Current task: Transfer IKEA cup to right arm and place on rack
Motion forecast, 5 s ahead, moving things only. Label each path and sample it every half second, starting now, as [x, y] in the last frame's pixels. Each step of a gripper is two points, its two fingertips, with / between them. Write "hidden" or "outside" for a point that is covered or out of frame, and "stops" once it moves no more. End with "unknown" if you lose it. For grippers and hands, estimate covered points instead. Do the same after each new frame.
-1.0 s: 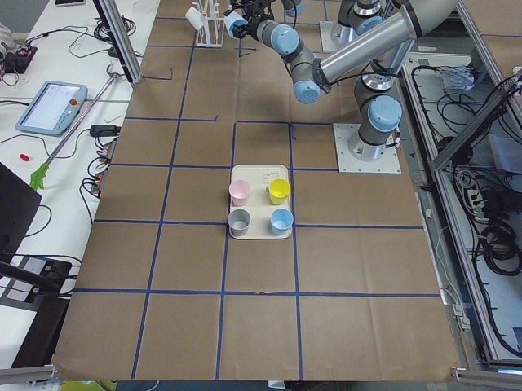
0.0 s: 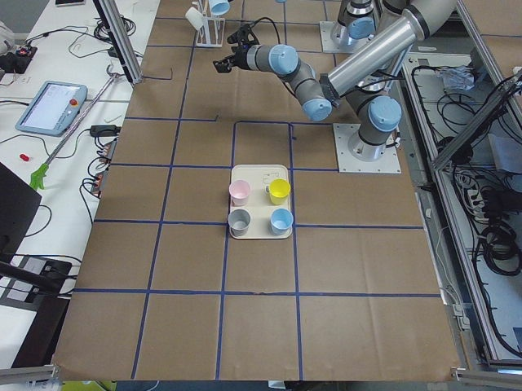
light blue cup: [219, 6] hidden hidden hidden hidden hidden hidden [198, 3] stops
robot's left gripper: [215, 64]/[232, 51] [206, 90]/[218, 73] [210, 87]/[219, 70] [236, 76]/[238, 60] [252, 69]/[251, 53] stops
robot's right gripper: outside/[216, 2] outside outside outside outside outside outside outside outside outside outside

